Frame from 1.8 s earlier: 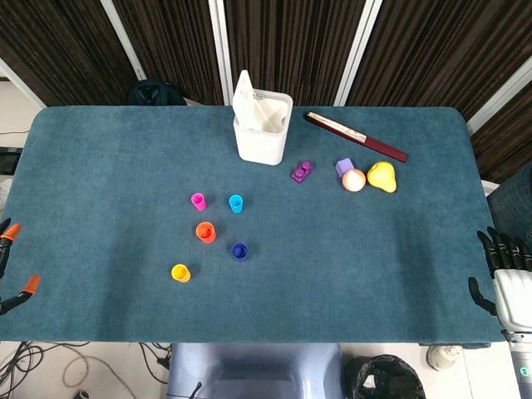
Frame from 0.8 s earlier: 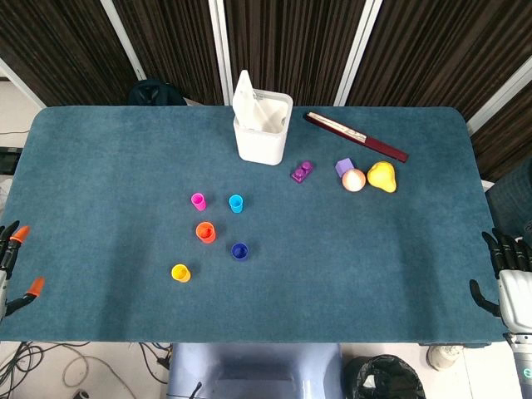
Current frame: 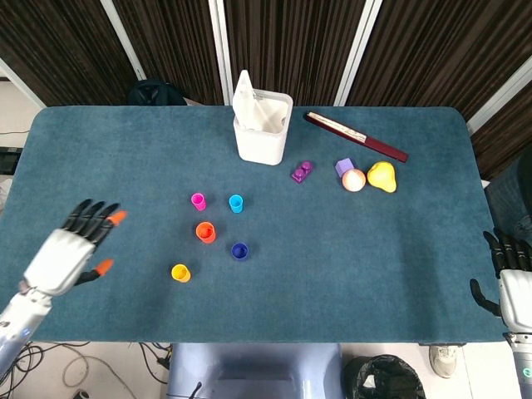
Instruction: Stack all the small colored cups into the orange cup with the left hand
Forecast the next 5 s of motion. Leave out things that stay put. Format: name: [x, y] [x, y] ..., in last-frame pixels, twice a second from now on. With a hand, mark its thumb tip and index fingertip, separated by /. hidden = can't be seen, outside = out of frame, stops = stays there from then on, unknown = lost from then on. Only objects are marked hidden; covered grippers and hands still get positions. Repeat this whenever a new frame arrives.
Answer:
dark blue cup: [240, 252] [240, 252] [240, 252] [240, 252] [240, 252] [239, 250] [226, 234] [204, 222] [201, 225] [203, 229] [204, 231]
left robot hand: [111, 260]/[125, 213] [175, 268]/[202, 232] [216, 269]/[244, 239] [223, 266]/[246, 239] [229, 263]/[249, 240] [233, 258]/[249, 239] [220, 242]/[236, 221] [198, 230]/[212, 209] [196, 233]/[209, 213] [198, 237]/[210, 216] [197, 239]/[216, 209]
right robot hand: [472, 280]/[485, 232] [479, 278]/[493, 231] [485, 278]/[503, 232] [489, 278]/[508, 232] [492, 278]/[513, 232] [494, 278]/[515, 231] [494, 278]/[516, 231] [496, 278]/[519, 231] [497, 278]/[521, 231] stops

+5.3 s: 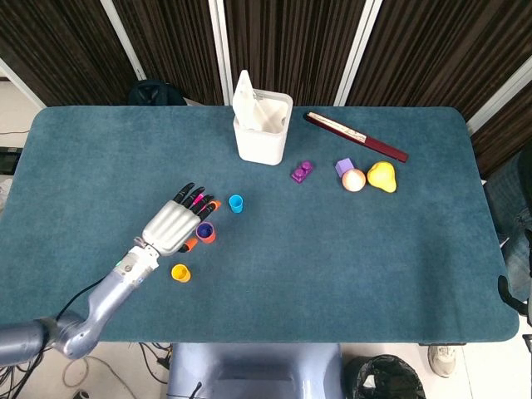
yellow cup: [181, 273] [181, 273] [181, 273] [181, 273] [181, 273] [183, 270] [185, 266] [198, 237] [203, 225] [199, 225] [199, 227]
left robot hand: [196, 240]/[219, 204] [155, 274]/[179, 240] [153, 286]/[176, 254] [163, 286]/[186, 256] [171, 285]/[192, 260] [177, 279]/[194, 259] [180, 272]/[194, 254] [193, 244]/[205, 225] [198, 233]/[211, 214] stops

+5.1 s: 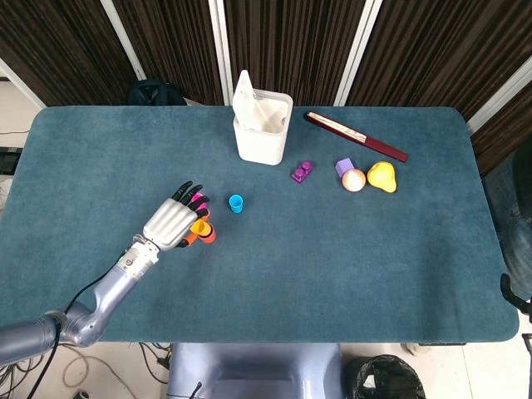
left robot hand: [196, 235]/[208, 217] [193, 236]/[208, 213] [199, 234]/[219, 199] [209, 219]/[225, 185] [218, 216]/[234, 184] [226, 216]/[241, 188] [231, 214]/[246, 190] [234, 213]/[247, 193] [235, 211]/[247, 193] stops
right robot hand: [504, 275]/[530, 229] [503, 275]/[530, 229] [503, 275]/[530, 229] [505, 273]/[530, 228] [506, 272]/[530, 228] [511, 272]/[530, 228] [516, 271]/[530, 228] [518, 270]/[530, 227] stops

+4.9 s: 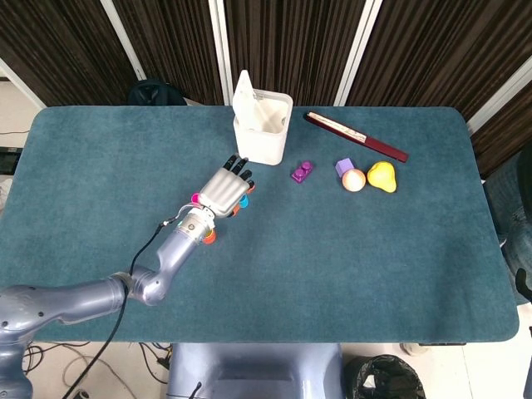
light blue cup: [241, 199] [218, 206] [202, 213] [202, 223] [205, 228] stops
left robot hand: [239, 207]/[253, 189] [214, 212]/[230, 194] [197, 219]/[212, 201] [197, 229]/[212, 211] [199, 234]/[215, 217] [199, 234]/[216, 217] [200, 226]/[223, 192] [191, 207]/[207, 174] [187, 206]/[201, 176] [190, 210]/[204, 184] [195, 209]/[207, 188]

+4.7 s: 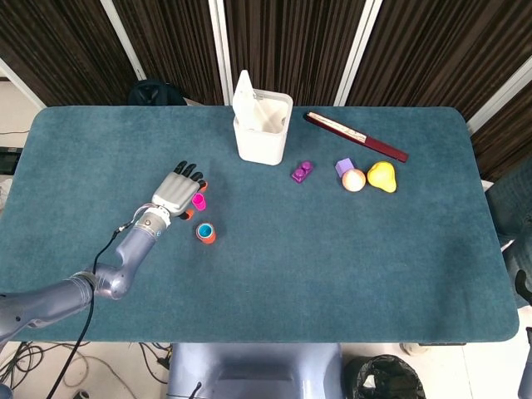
pink cup: [199, 201] [199, 201] [199, 202] [205, 203] [208, 209] [203, 217] [201, 225] [204, 229] stops
left robot hand: [193, 211]/[206, 187] [196, 209]/[207, 189] [197, 208]/[205, 192] [203, 208]/[211, 194] [205, 215]/[215, 200] [199, 223]/[210, 208] [196, 230]/[208, 215] [199, 234]/[213, 218] [198, 234]/[218, 212] [180, 224]/[203, 190] [123, 233]/[135, 188]
right robot hand: [520, 271]/[530, 228] [523, 271]/[530, 228] [524, 271]/[530, 228] [523, 271]/[530, 228] [522, 272]/[530, 228] [522, 272]/[530, 228] [524, 272]/[530, 228] [525, 272]/[530, 228] [525, 272]/[530, 228] [516, 274]/[530, 228] [492, 277]/[512, 229]

